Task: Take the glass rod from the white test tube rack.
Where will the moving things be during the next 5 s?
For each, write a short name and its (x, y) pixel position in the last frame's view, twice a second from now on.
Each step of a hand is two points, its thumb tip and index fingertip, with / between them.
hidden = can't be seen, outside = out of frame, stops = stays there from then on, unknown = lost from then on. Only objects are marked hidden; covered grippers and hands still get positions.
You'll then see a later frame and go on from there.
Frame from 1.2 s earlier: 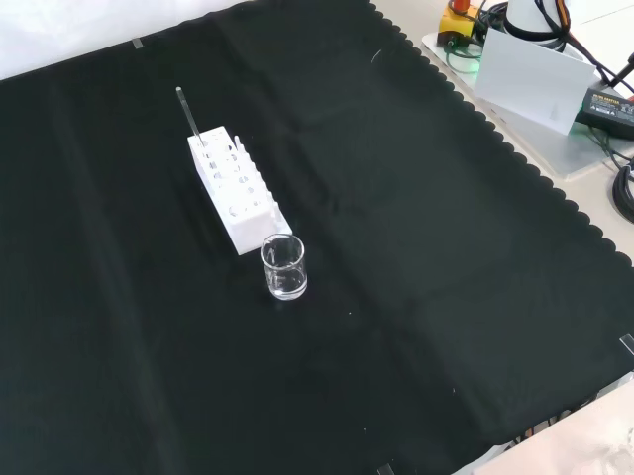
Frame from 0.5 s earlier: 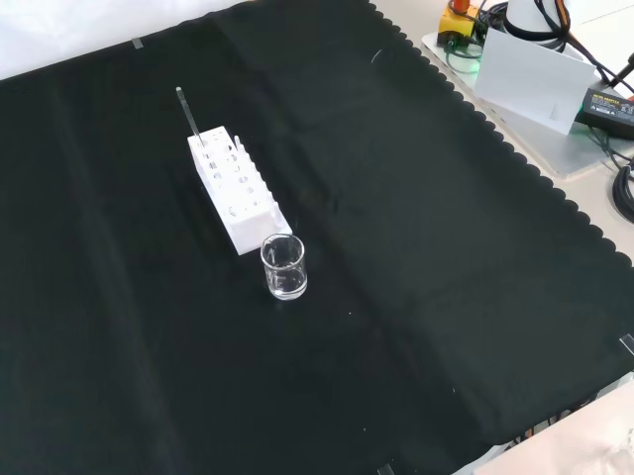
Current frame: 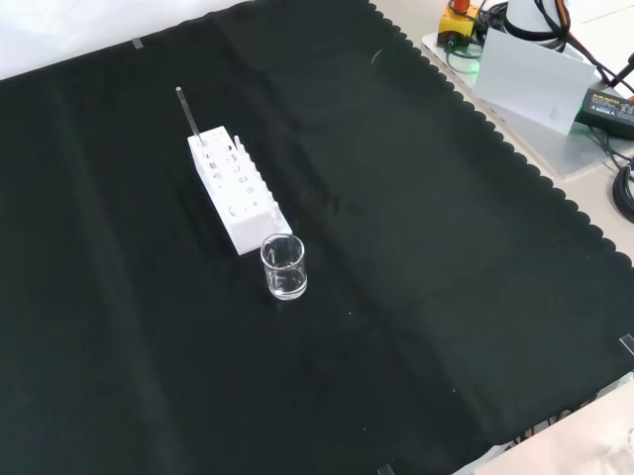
white five-fingered robot hand: outside outside outside outside outside outside outside outside (219, 30)/(136, 15) (211, 45)/(130, 34) (202, 60)/(125, 52)

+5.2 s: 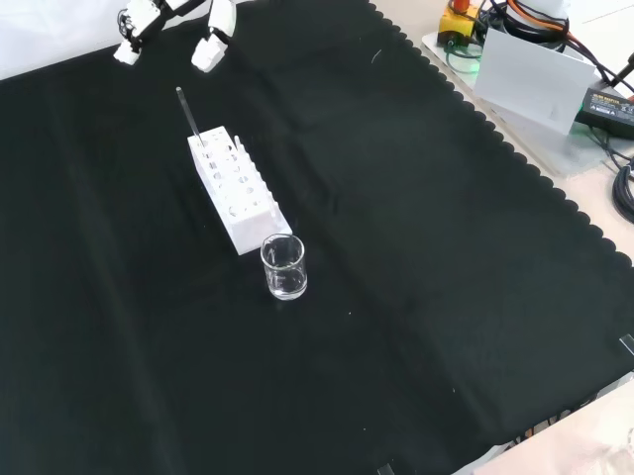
glass rod: (198, 135) (198, 135) (198, 135) (198, 135) (198, 135) (198, 135) (199, 134) (199, 136) (197, 139) (197, 121) (197, 89)
white five-fingered robot hand: (199, 66)/(123, 59) (200, 68)/(127, 64) (201, 76)/(131, 74) (200, 88)/(135, 88) (201, 99)/(144, 102) (200, 105)/(160, 110) (197, 104)/(174, 108) (195, 105)/(179, 107) (191, 107)/(176, 111) (195, 84)/(179, 88) (199, 47)/(182, 48)

